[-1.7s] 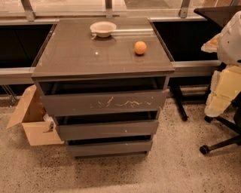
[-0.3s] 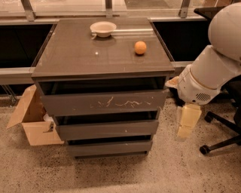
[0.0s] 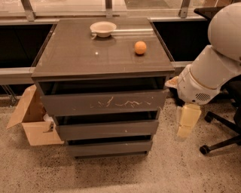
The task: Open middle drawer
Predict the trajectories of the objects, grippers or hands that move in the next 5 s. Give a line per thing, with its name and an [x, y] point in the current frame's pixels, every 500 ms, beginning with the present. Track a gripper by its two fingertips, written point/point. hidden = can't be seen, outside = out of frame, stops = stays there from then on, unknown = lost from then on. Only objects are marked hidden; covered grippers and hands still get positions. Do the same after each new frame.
robot gripper: [165, 84]/[180, 140] [161, 94]/[176, 145] [154, 106]/[166, 155] [148, 114]/[160, 159] [143, 120]/[155, 162] [138, 124]/[151, 163] [134, 128]/[147, 162] [136, 127]/[147, 160] [136, 126]/[146, 159] [139, 119]/[148, 154] [138, 115]/[148, 150]

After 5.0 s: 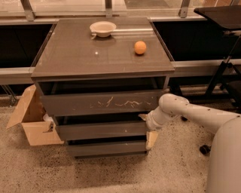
gray drawer: [107, 128] [107, 128] [107, 129] [107, 132] [107, 134] [107, 132] [107, 130] [107, 131] [107, 136] [107, 141] [107, 141]
robot gripper: [138, 115]/[148, 150] [137, 118]/[144, 146] [137, 120]/[141, 139] [137, 124]/[139, 133] [137, 127]/[139, 138] [136, 123]/[142, 145] [136, 119]/[144, 149] [136, 123]/[141, 150] [136, 135]/[138, 150] [135, 145]/[137, 152] [135, 146]/[137, 153]

